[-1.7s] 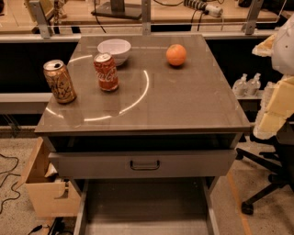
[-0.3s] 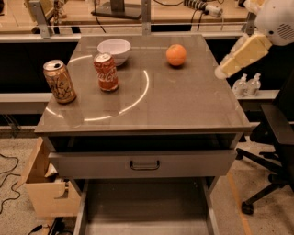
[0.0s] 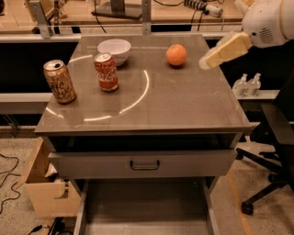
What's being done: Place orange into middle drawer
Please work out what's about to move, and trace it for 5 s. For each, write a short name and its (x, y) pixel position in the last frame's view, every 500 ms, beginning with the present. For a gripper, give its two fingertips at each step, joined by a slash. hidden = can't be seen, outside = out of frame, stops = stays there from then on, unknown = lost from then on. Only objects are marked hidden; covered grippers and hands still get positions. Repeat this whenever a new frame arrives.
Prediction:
white gripper with yellow fingers: (203, 64)/(237, 2) (196, 56)/(238, 1) (188, 54)/(233, 8) (180, 56)/(226, 19) (171, 57)/(220, 30) (165, 58)/(210, 37) (164, 62)/(204, 42) (163, 66)/(201, 46) (163, 66)/(200, 45) (163, 63)/(200, 42) (160, 62)/(196, 41)

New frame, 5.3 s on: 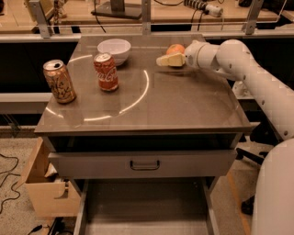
orange fruit: (176, 55) (176, 55) (176, 54) (175, 54) (175, 52) (178, 48) (186, 38) (195, 36) (200, 45) (204, 66) (208, 100)
white gripper with yellow fingers: (158, 62)/(193, 42) (160, 59)/(184, 44) (162, 57)/(179, 45) (162, 56)/(177, 46) (163, 55)/(177, 45) (165, 50)/(180, 40) (173, 41)/(188, 29) (180, 40)/(198, 26) (184, 50)/(204, 35) (186, 72)/(209, 55) (189, 103)/(213, 88)

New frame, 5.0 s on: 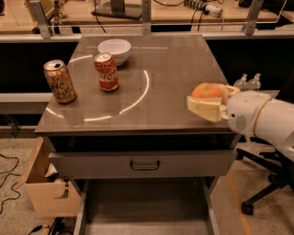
orange fruit: (208, 100) (213, 134) (220, 162) (217, 161) (215, 169) (214, 183) (212, 196) (206, 197) (186, 201) (168, 203) (154, 205)
white gripper with yellow fingers: (189, 103)/(213, 88) (195, 137)/(217, 122) (203, 165)/(222, 150) (201, 164)/(220, 149) (200, 175)/(216, 157) (201, 191)/(212, 169) (201, 207)/(208, 182) (195, 208)/(201, 183) (176, 211)/(182, 188) (159, 213)/(164, 190) (144, 215)/(150, 192)

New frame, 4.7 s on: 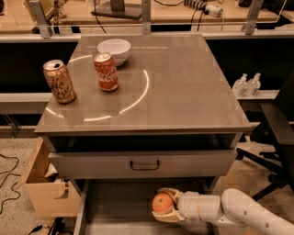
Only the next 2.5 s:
orange fruit: (163, 204) (149, 206) (142, 207) (138, 207) (134, 207) (134, 207)
white gripper with yellow fingers: (153, 213)/(159, 191) (140, 215)/(146, 193) (133, 216)/(139, 195) (130, 216)/(135, 196) (126, 215)/(131, 195) (126, 215)/(130, 195)

